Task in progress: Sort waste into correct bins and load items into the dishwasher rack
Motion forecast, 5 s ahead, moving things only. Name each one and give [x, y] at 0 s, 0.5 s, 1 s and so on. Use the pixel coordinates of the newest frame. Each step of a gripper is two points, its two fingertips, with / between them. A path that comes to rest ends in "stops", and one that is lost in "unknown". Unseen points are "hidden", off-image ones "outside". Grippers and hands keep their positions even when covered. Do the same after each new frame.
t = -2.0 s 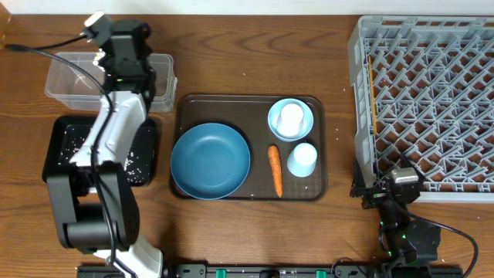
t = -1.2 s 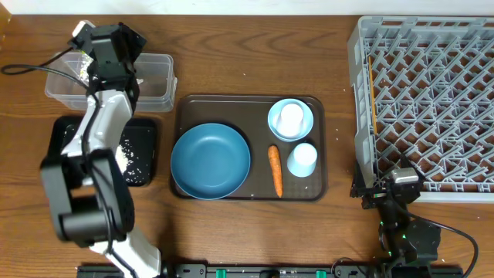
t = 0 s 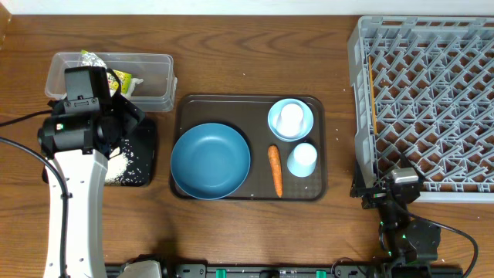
light blue cup: [302, 160] [302, 160] [302, 160] [302, 160] [302, 160] [302, 160] [302, 160] [302, 160] [303, 157] [309, 142] [401, 106]
robot's right gripper: [356, 160]/[399, 155] [356, 160]/[399, 155] [349, 162]/[390, 154] [320, 195]/[330, 176] [319, 190]/[329, 179] [320, 167]/[355, 163] [296, 159]/[333, 153] [284, 157]/[320, 149] [292, 156]/[314, 152] [300, 143]/[322, 140] [415, 87]/[442, 96]

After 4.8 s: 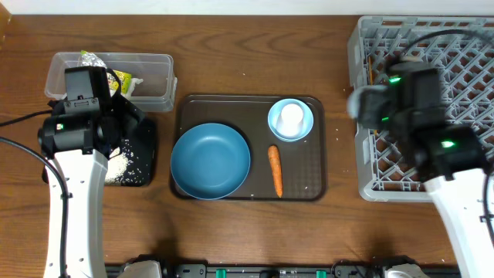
light blue cup: [362, 104] [458, 108] [448, 134] stops
pale pink cup: [290, 118] [290, 118] [290, 118] [290, 118] [290, 118] [290, 118] [334, 115] [445, 109] [488, 122] [487, 134] [487, 136]
robot's right gripper: [360, 96]/[387, 99] [465, 93]/[489, 109] [459, 104]/[491, 129] [348, 92]/[381, 99] [276, 113]/[311, 110] [280, 115]/[305, 115] [295, 99]/[316, 99] [461, 71]/[487, 86] outside outside [358, 79]/[394, 87]

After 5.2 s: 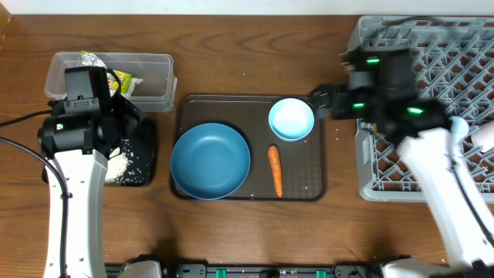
small light blue bowl: [291, 120] [291, 120] [296, 120] [299, 120] [299, 120] [298, 121] hidden hidden [443, 55] [441, 52] [439, 52]
robot's right gripper: [303, 98]/[337, 96] [265, 124]/[287, 118] [275, 131]/[281, 129] [298, 76]/[299, 76] [272, 108]/[284, 105] [276, 128]/[277, 127] [289, 76]/[289, 76] [425, 25]/[425, 25] [430, 46]/[430, 46] stops

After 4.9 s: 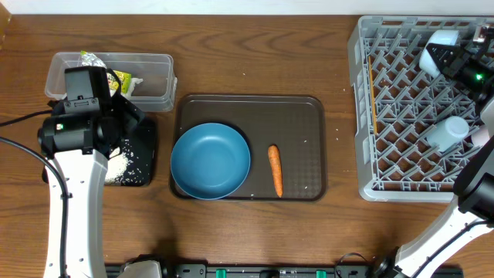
small light blue bowl: [438, 53] [436, 48] [429, 44] [429, 45] hidden [432, 44] [435, 43] [436, 38] [430, 27] [434, 37] [423, 47]
robot's right gripper: [429, 46]/[429, 46] [448, 50]/[450, 52] [453, 56]/[455, 59] [401, 40]/[427, 45] [407, 43]/[444, 39] [398, 55]/[430, 50] [403, 59]/[415, 56] [413, 40]/[413, 40] [413, 25]/[413, 25] [429, 44]/[429, 44] [421, 52]/[421, 52]

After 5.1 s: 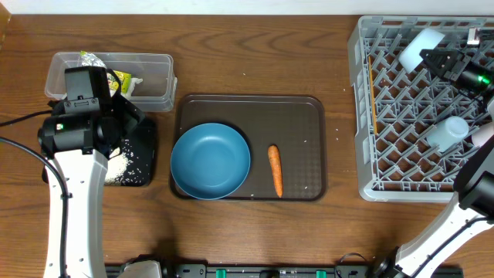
small light blue bowl: [421, 49] [426, 63] [424, 76] stops
large blue plate: [210, 161] [210, 161] [210, 161] [210, 161] [210, 161] [210, 161] [209, 161] [207, 161] [214, 153] [258, 117] [274, 126]
orange carrot: [276, 170] [276, 170] [276, 170] [276, 170] [276, 170] [276, 170] [276, 170] [276, 170] [276, 170] [279, 170] [293, 178]
robot's right gripper: [422, 53]/[422, 53] [432, 63]/[435, 71] [492, 36]/outside [401, 44]/[434, 63] [281, 114]/[319, 117] [230, 153]/[265, 146] [229, 160]/[253, 157] [234, 159]/[247, 158] [247, 151]/[247, 151] [293, 123]/[293, 123] [311, 136]/[313, 136]

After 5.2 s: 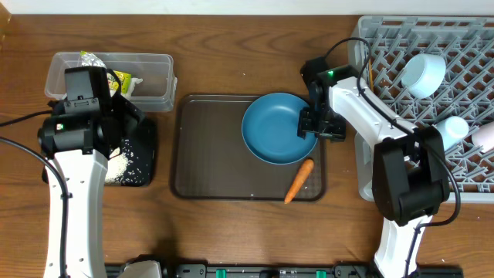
small light blue bowl: [424, 76] [424, 76] [424, 76] [424, 76] [424, 76] [424, 76] [424, 76] [424, 76] [424, 76] [427, 80] [431, 87]
large blue plate: [280, 128] [280, 128] [281, 128] [283, 128] [292, 122] [322, 85] [442, 36] [489, 29] [484, 42] [468, 39] [450, 22]
robot's right gripper: [305, 137]/[330, 140] [287, 119]/[313, 116] [245, 153]/[266, 139] [249, 159]/[261, 150] [256, 148]/[256, 148] [297, 72]/[297, 72] [451, 15]/[451, 15] [490, 8]/[490, 8] [490, 30]/[490, 30] [481, 35]/[484, 36] [477, 32]/[484, 34]

